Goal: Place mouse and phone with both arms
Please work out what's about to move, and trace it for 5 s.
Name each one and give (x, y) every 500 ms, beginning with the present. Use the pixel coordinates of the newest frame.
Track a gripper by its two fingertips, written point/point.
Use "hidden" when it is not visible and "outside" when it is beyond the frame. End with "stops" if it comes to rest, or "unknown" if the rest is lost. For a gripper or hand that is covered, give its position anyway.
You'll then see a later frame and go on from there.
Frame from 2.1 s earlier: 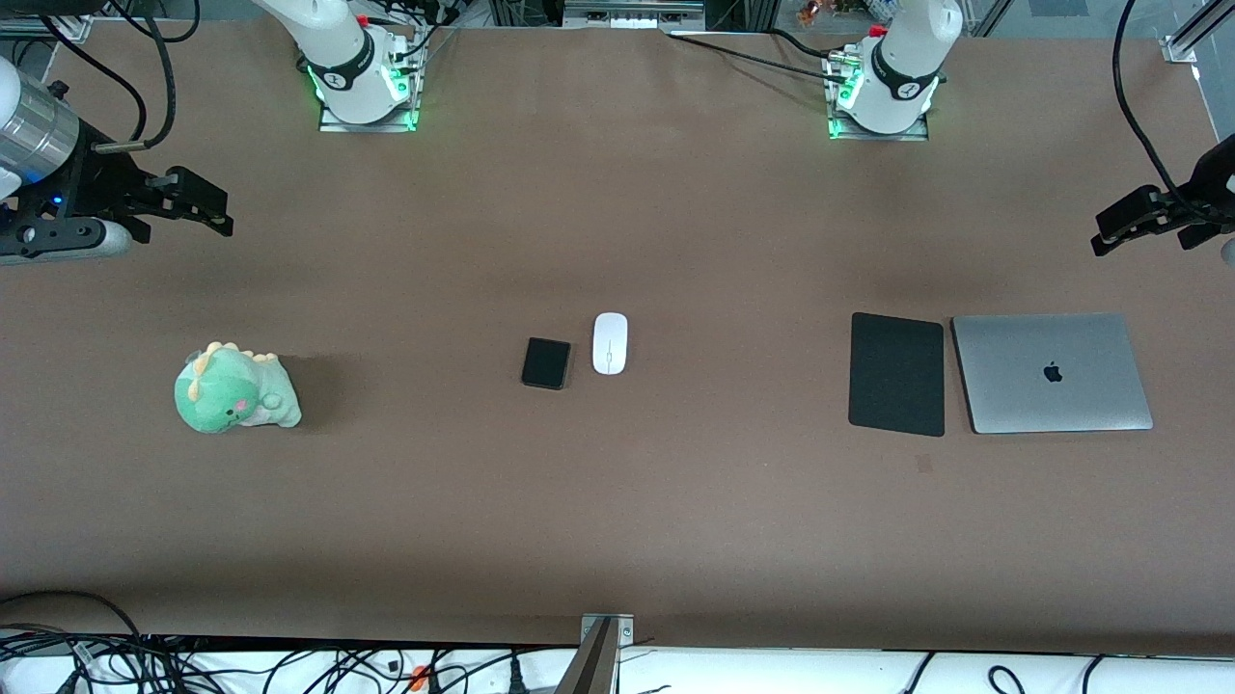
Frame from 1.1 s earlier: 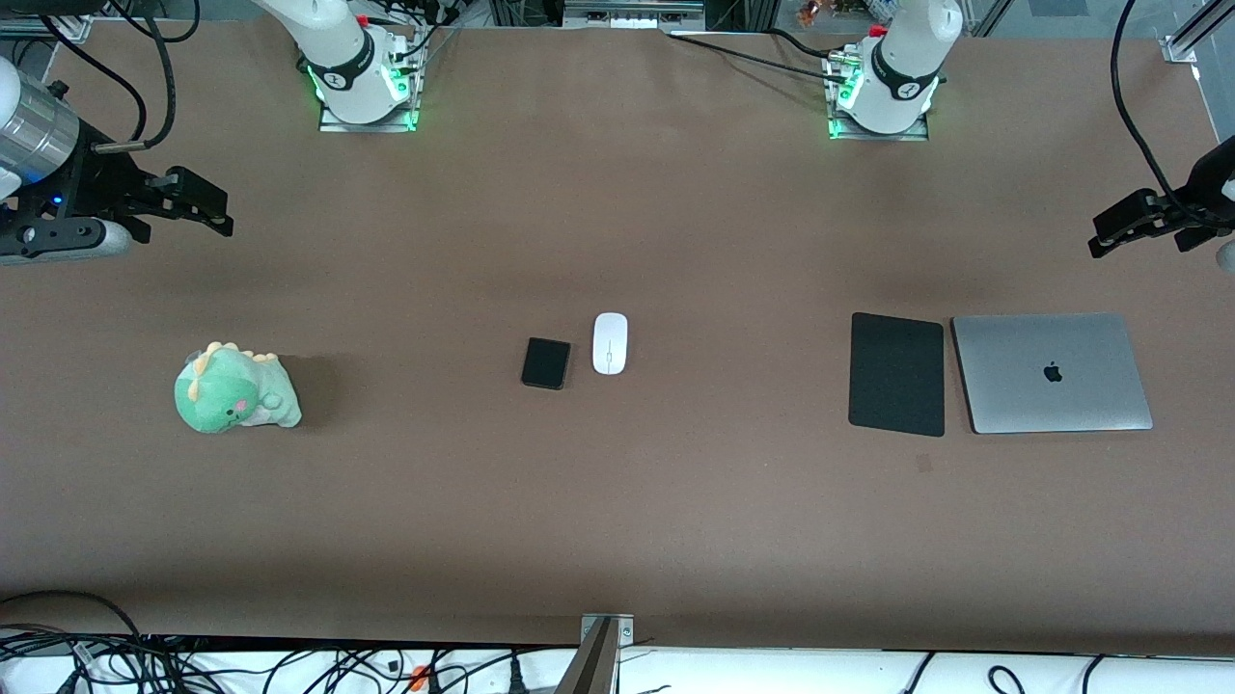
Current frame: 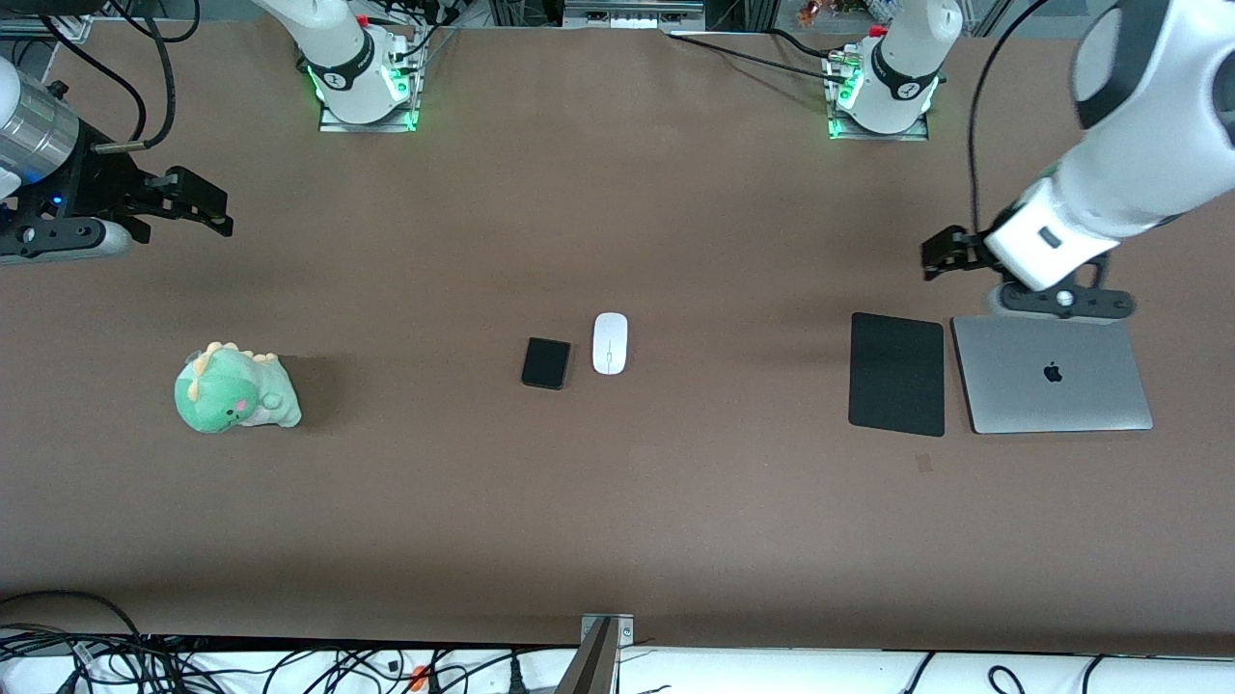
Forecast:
white computer mouse: (610, 343) (610, 343) (610, 343) (610, 343) (610, 343) (610, 343) (608, 343) (608, 346) (646, 351) (744, 349) (869, 356)
robot's left gripper: (928, 272)/(1000, 278) (805, 301)/(872, 304) (701, 323)/(763, 322) (645, 345)/(701, 341) (606, 349)/(659, 344) (588, 335)/(637, 333) (576, 338)/(625, 337) (588, 354)/(619, 354) (614, 361)/(648, 356) (727, 354)/(766, 348) (845, 385)/(886, 382)
robot's right gripper: (153, 236)/(227, 230) (153, 236)/(227, 230) (149, 237)/(224, 231) (149, 237)/(224, 231) (157, 245)/(230, 240) (170, 267)/(242, 263) (176, 265)/(247, 261) (180, 266)/(251, 261) (199, 270)/(269, 265) (320, 314)/(381, 319) (438, 348)/(491, 358)

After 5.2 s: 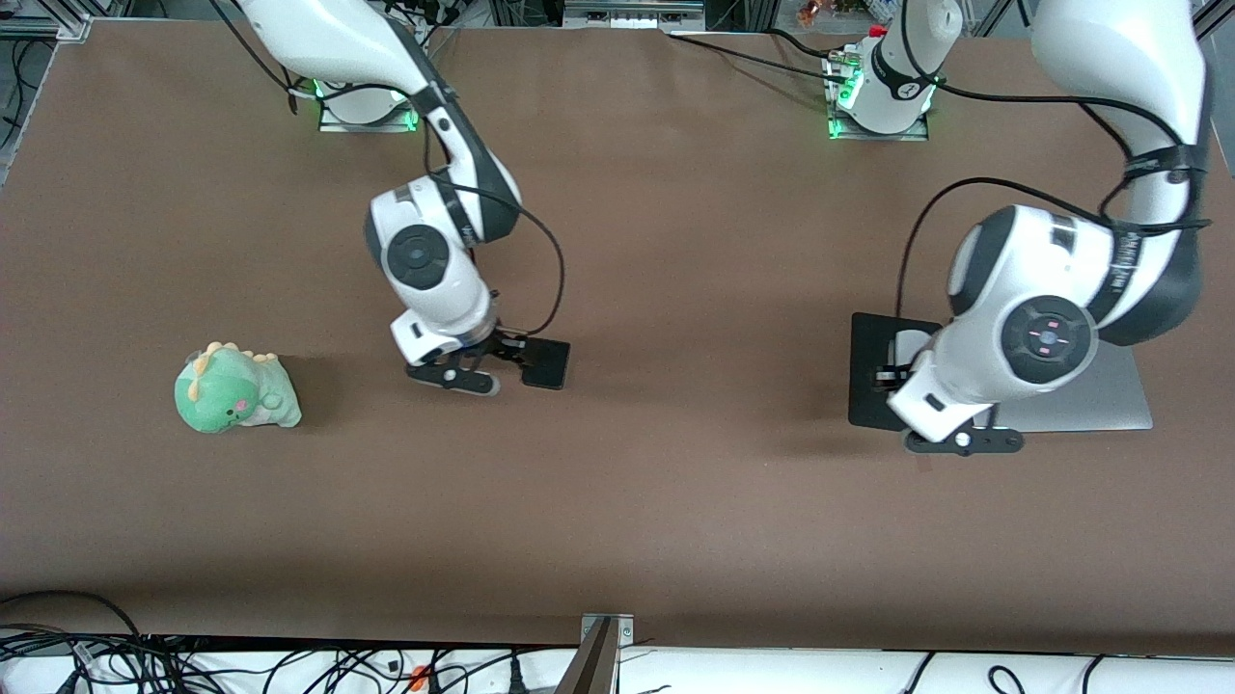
small black phone: (546, 362) (546, 362) (546, 362) (546, 362) (540, 363) (483, 373) (401, 387) (384, 390) (383, 391) stops
robot's left gripper: (885, 383)/(927, 383) (932, 369)/(971, 373) (898, 368)/(932, 372) (879, 372)/(912, 376) (892, 370)/(944, 375) (960, 356)/(1025, 358) (1009, 333)/(1086, 334) (1101, 274)/(1184, 271) (1098, 225)/(1182, 223) (1081, 224)/(1165, 226) (1078, 222)/(1162, 225)
robot's right gripper: (470, 352)/(520, 362) (514, 352)/(562, 363) (525, 351)/(572, 360) (524, 352)/(571, 361) (527, 354)/(567, 360) (461, 368)/(504, 366) (352, 384)/(395, 376) (364, 387)/(405, 379) (363, 389)/(404, 381) (345, 393)/(395, 384) (310, 359)/(365, 355)

